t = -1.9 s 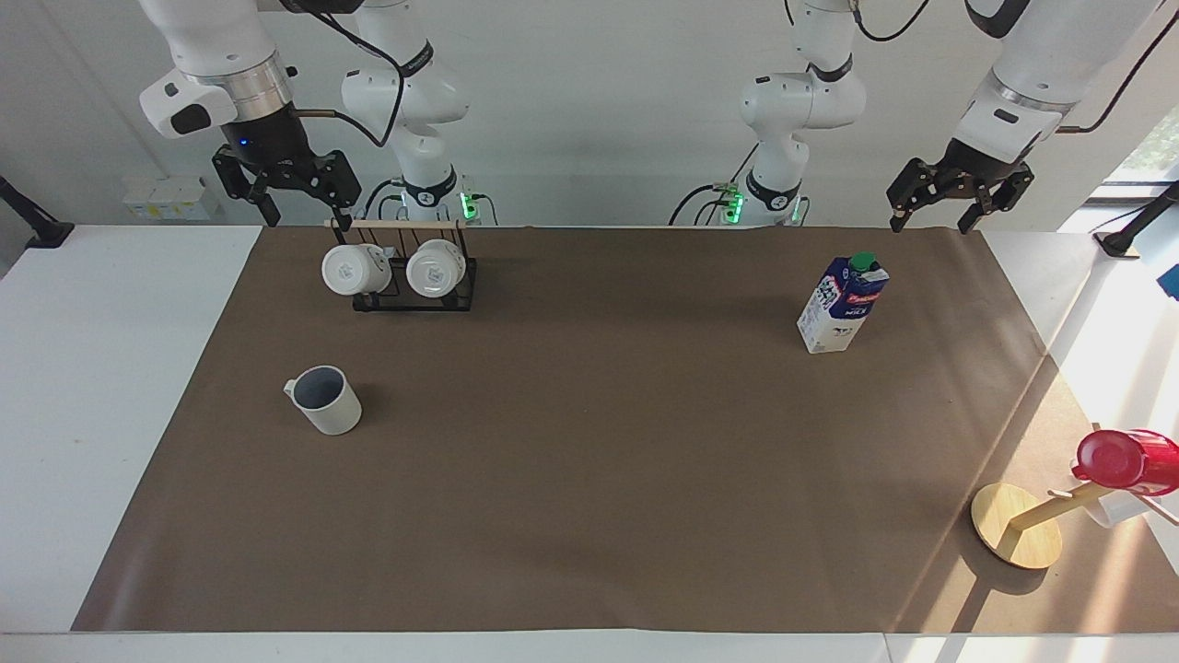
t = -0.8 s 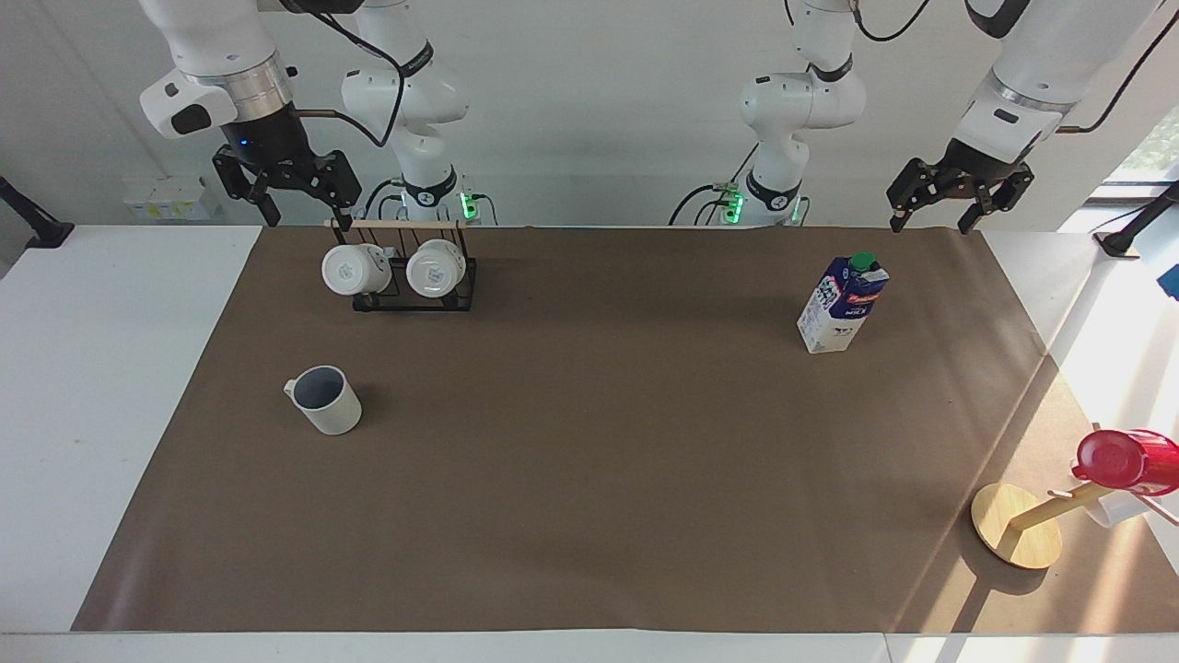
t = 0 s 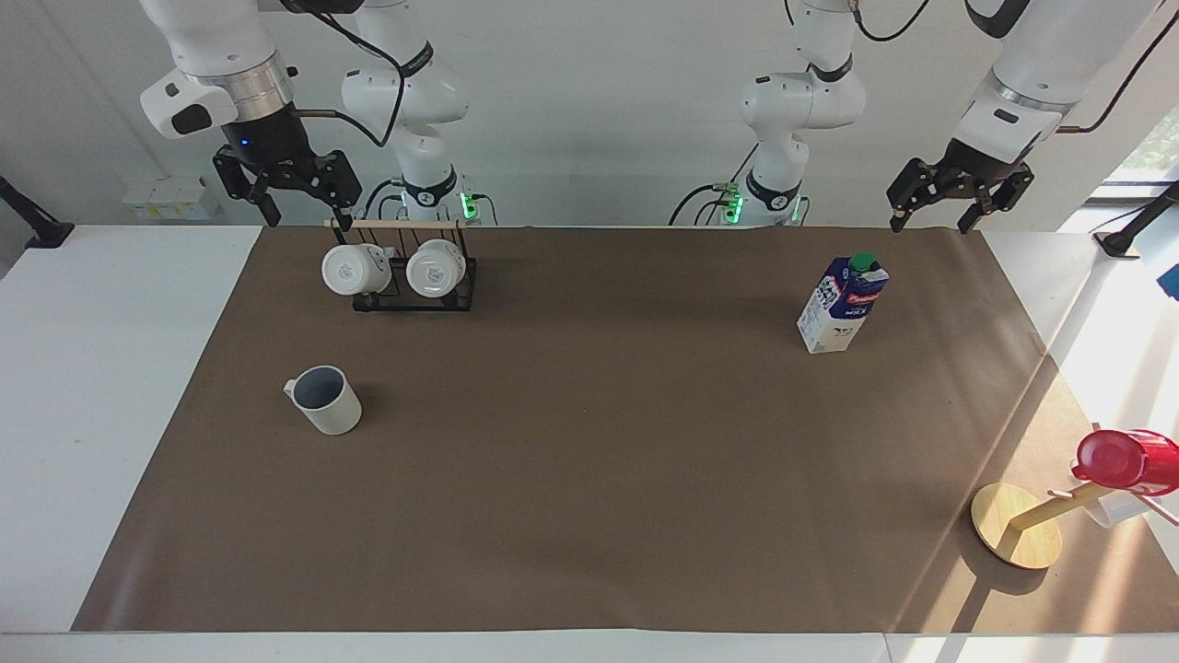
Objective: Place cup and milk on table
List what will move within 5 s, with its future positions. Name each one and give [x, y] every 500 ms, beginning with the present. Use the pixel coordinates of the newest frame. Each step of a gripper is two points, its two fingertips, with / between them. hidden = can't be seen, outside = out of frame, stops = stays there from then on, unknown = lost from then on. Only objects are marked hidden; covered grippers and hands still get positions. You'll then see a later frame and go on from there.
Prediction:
white mug with dark interior: [326, 400] [326, 400] [326, 400] [326, 400] [326, 400] [326, 400] [326, 400] [326, 400] [326, 401] [344, 407] [425, 401]
robot's left gripper: [900, 227]/[962, 228] [900, 227]/[962, 228] [901, 227]/[963, 227] [900, 227]/[963, 227] [895, 226]/[958, 227] [861, 215]/[917, 216] [847, 227]/[901, 228] [851, 233]/[905, 234] [847, 236]/[902, 237] [847, 237]/[903, 238] [846, 246]/[900, 246]
robot's right gripper: [277, 222]/[344, 227] [277, 222]/[344, 227] [277, 222]/[344, 227] [277, 223]/[344, 227] [274, 255]/[337, 262] [275, 303]/[330, 313] [284, 356]/[331, 369] [290, 377]/[333, 394] [299, 382]/[329, 395] [319, 395]/[321, 396] [396, 391]/[398, 391]

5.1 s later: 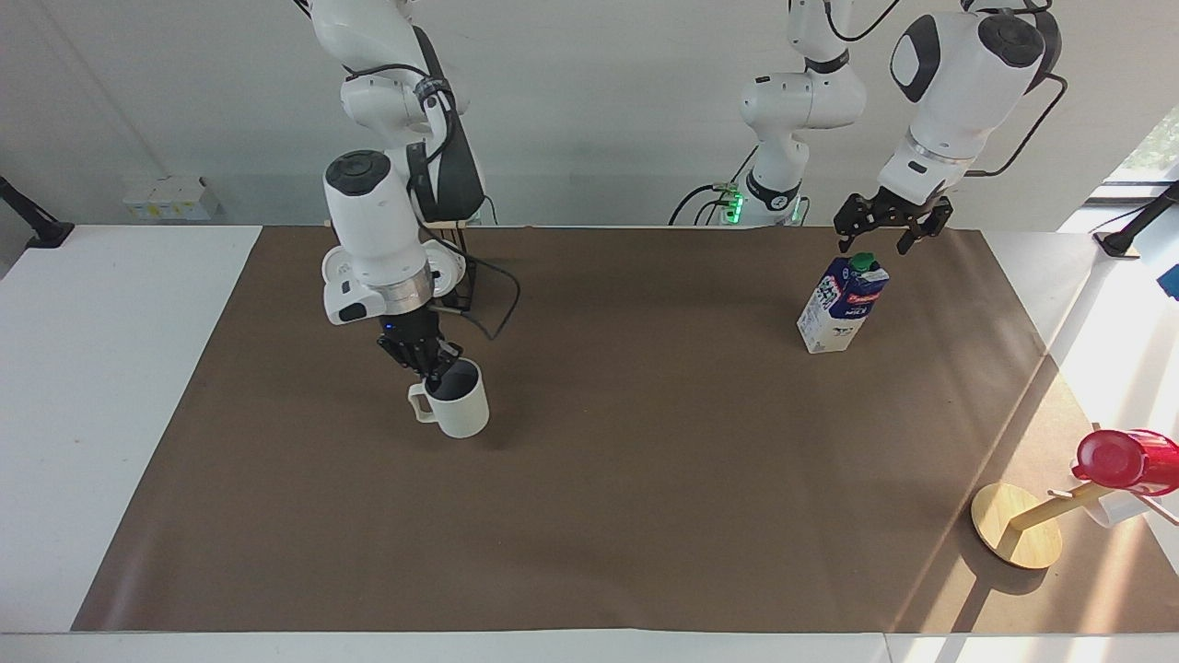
white mug with dark interior: [453, 398] [541, 374] [601, 358] [614, 357] stops
blue and white milk carton: [842, 304] [842, 304] [842, 304] [842, 304] [842, 304] [842, 305] [823, 306] [785, 307] [739, 316] [708, 328] [700, 334]
robot's left gripper: [846, 249]/[900, 250] [842, 261]/[894, 261] [838, 270]/[889, 270] [838, 275]/[889, 274] [837, 280]/[886, 279] [848, 284]/[871, 284] [853, 282]/[874, 281] [803, 280]/[824, 279] [735, 288]/[756, 286] [707, 305]/[727, 303] [699, 313]/[720, 310]
robot's right gripper: [430, 387]/[432, 388] [525, 366]/[527, 367] [582, 345]/[584, 345] [598, 346]/[601, 347] [577, 338]/[616, 356] [491, 332]/[537, 356] [351, 312]/[400, 335] [294, 282]/[350, 298] [279, 245]/[340, 259] [276, 236]/[341, 247] [277, 236]/[341, 247]

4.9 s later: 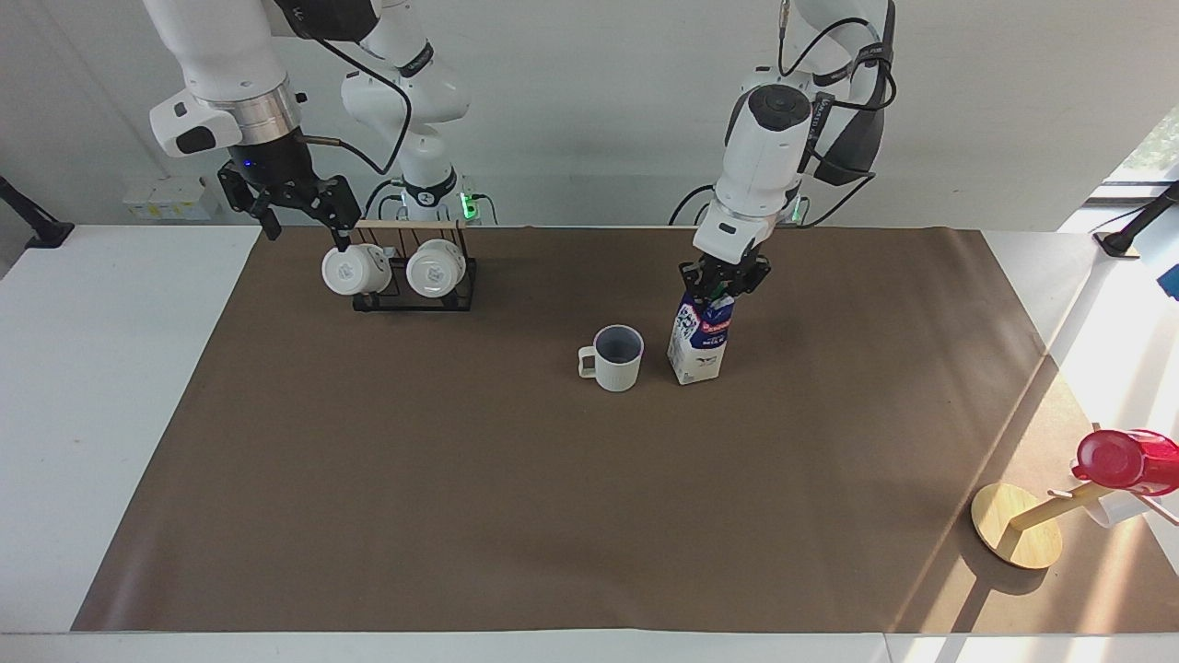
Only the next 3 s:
robot's left gripper: [702, 312]/[722, 309] [686, 312]/[719, 308] [684, 291]/[737, 284] [769, 238]/[828, 237] [848, 198]/[910, 198] [892, 196]/[954, 197] [891, 196]/[953, 197]

